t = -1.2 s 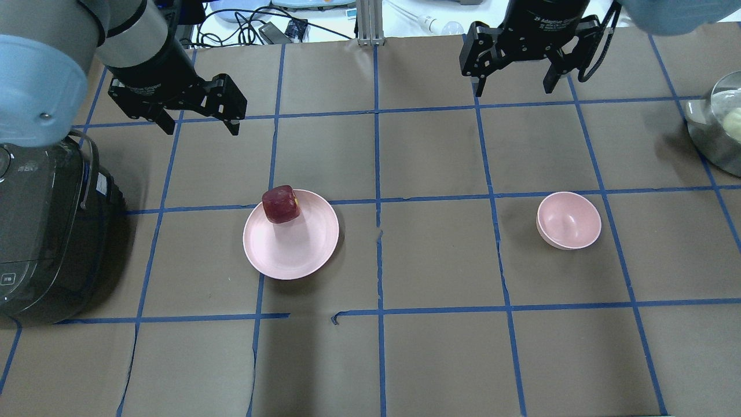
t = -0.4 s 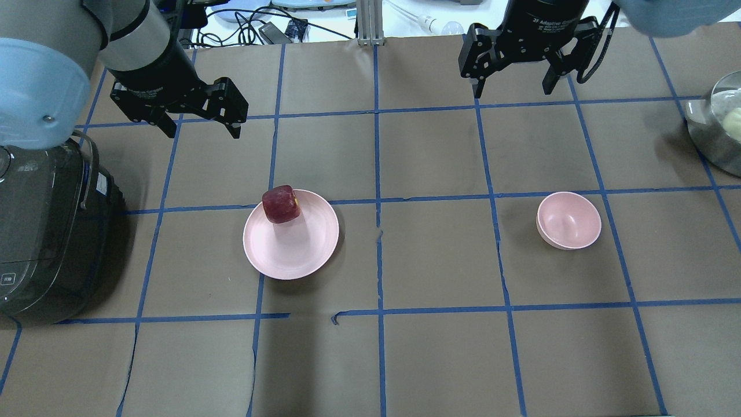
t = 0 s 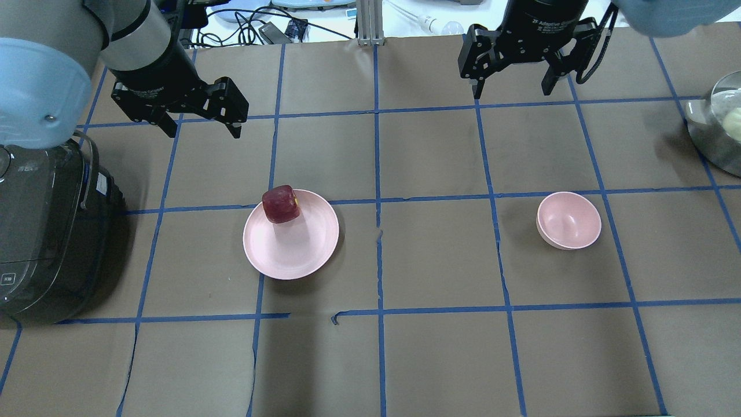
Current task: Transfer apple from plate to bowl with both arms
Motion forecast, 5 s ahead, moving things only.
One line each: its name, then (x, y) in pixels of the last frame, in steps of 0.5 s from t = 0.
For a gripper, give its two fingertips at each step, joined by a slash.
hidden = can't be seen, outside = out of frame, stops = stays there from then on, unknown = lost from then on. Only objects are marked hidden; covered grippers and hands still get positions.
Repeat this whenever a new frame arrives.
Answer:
dark red apple: (280, 204) (280, 204) (280, 204) (280, 204) (280, 204) (280, 204) (280, 204) (281, 204) (283, 198) (292, 184) (316, 183)
small pink bowl: (568, 220) (568, 220) (568, 220) (568, 220) (568, 220) (568, 220) (568, 220) (568, 220) (565, 215) (538, 203) (478, 200)
robot's left gripper: (178, 134)/(236, 133) (177, 132)/(236, 132) (178, 133)/(237, 132) (180, 134)/(238, 134) (219, 145)/(269, 136) (247, 186)/(291, 173) (260, 207)/(301, 193) (264, 219)/(301, 207) (270, 212)/(300, 204) (280, 195)/(311, 186) (307, 193)/(340, 186)
robot's right gripper: (478, 93)/(542, 90) (478, 94)/(541, 91) (478, 94)/(541, 91) (478, 94)/(541, 91) (517, 88)/(579, 86) (606, 111)/(664, 110) (587, 174)/(634, 173) (579, 208)/(618, 208) (591, 216)/(597, 216) (570, 198)/(572, 198) (487, 200)/(489, 200)

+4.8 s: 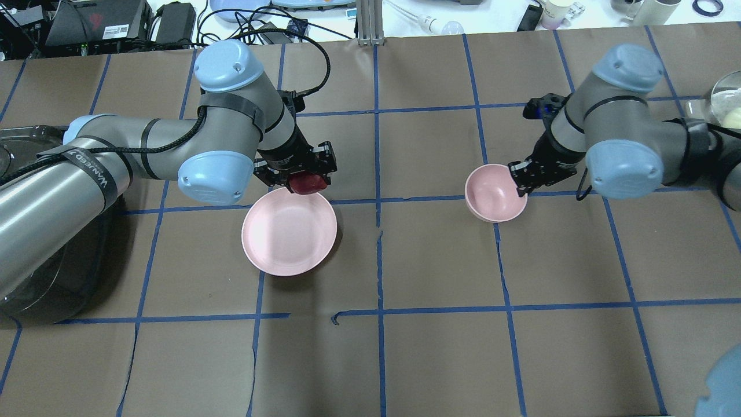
dark red apple: (307, 178) (328, 189) (345, 195) (370, 197) (402, 200) (428, 205) (434, 211) (434, 222) stops
small pink bowl: (496, 192) (454, 210) (435, 218) stops
robot's left gripper: (294, 190)/(326, 182) (320, 199)/(353, 194) (329, 203)/(362, 199) (358, 212)/(392, 208) (391, 213)/(425, 207) (415, 215)/(448, 207) (421, 221)/(453, 213) (416, 221)/(456, 212) (379, 190)/(422, 182) (282, 161)/(328, 156) (201, 146)/(256, 141)
robot's right gripper: (524, 192)/(526, 192) (464, 212)/(466, 212) (454, 201)/(481, 200) (473, 145)/(526, 141) (487, 116)/(550, 112) (488, 113)/(551, 108) stops

